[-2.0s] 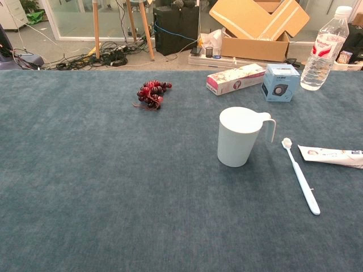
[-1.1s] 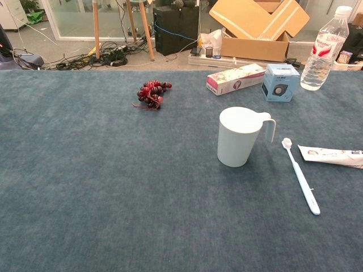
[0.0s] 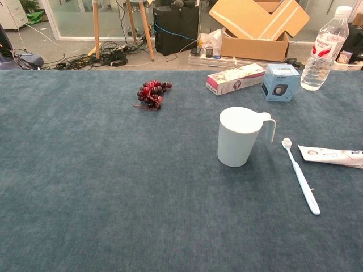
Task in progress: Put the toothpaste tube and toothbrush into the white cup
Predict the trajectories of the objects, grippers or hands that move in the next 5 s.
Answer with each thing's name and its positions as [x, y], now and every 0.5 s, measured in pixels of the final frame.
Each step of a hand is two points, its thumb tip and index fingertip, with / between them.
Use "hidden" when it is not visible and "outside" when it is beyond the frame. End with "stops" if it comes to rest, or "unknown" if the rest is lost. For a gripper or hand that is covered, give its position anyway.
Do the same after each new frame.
white toothpaste tube: [340, 157] [340, 157] [340, 157] [341, 157] [339, 152] [346, 138] [360, 117] [343, 80] [292, 61] [265, 59] [257, 67]
five-fingered robot hand: outside outside [362, 170]/[362, 151] [362, 168]/[361, 153] [362, 164]/[360, 149] outside outside outside [288, 45]/[285, 23] [272, 51]/[270, 29] [262, 60]/[260, 39]

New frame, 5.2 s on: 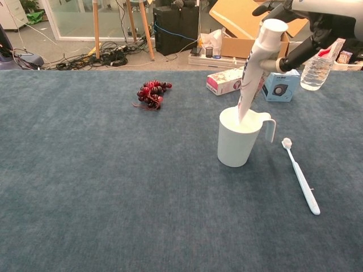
white toothpaste tube: [256, 71] [254, 79] [253, 93] [249, 109] [246, 115] [248, 117] [251, 118] stops
five-fingered robot hand: [260, 64]/[258, 43] [258, 73]/[255, 53] [256, 85]/[253, 67] [252, 101]/[249, 85] [249, 109]/[246, 94] [248, 111]/[244, 101] [248, 112]/[241, 101] [252, 101]/[240, 81] [292, 69]/[273, 42] [348, 84]/[319, 67] [360, 121]/[328, 121]

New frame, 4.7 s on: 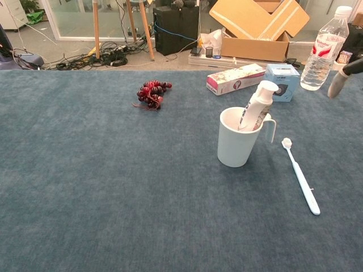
light blue toothbrush: [301, 176] [301, 176] [301, 176] [301, 176] [301, 176] [302, 177] [306, 177] [316, 180] stops
five-fingered robot hand: [362, 105]/[331, 96] [357, 131]/[326, 138] [340, 145]/[314, 156] [319, 153]/[296, 163] [311, 155]/[289, 165] [314, 156]/[292, 166] [322, 156]/[301, 167] [334, 157]/[315, 170] [334, 147]/[315, 160] [342, 159]/[316, 154] [344, 179]/[313, 160]

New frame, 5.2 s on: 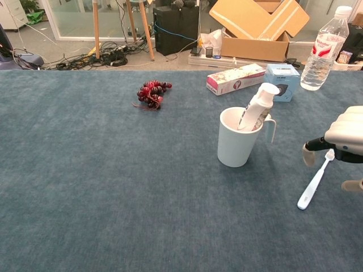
light blue toothbrush: [317, 179] [317, 179] [317, 179] [317, 179] [318, 181] [323, 183] [322, 174] [321, 164] [321, 154] [317, 143] [297, 130]
five-fingered robot hand: [342, 186]/[310, 165] [332, 196]/[308, 179] [324, 199]/[306, 187] [316, 203]/[302, 192] [314, 204]/[304, 193] [314, 203]/[308, 193] [315, 192]/[310, 181] [315, 181]/[310, 169] [318, 169]/[311, 156] [317, 152]/[310, 139] [302, 133]/[292, 119]

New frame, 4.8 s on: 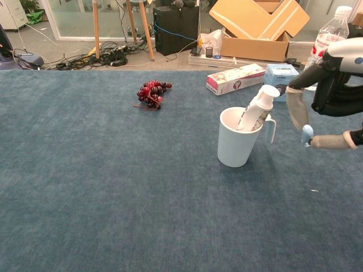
light blue toothbrush: [307, 136] [281, 121] [258, 93] [242, 75] [238, 82] [240, 88] [237, 108] [242, 125] stops
five-fingered robot hand: [311, 142]/[302, 128] [288, 120]/[277, 107] [265, 85]/[254, 72] [245, 63]/[238, 53] [241, 68]/[235, 59] [244, 75]/[239, 66] [248, 78]/[240, 69] [258, 78]/[244, 62] [281, 70]/[265, 49] outside outside

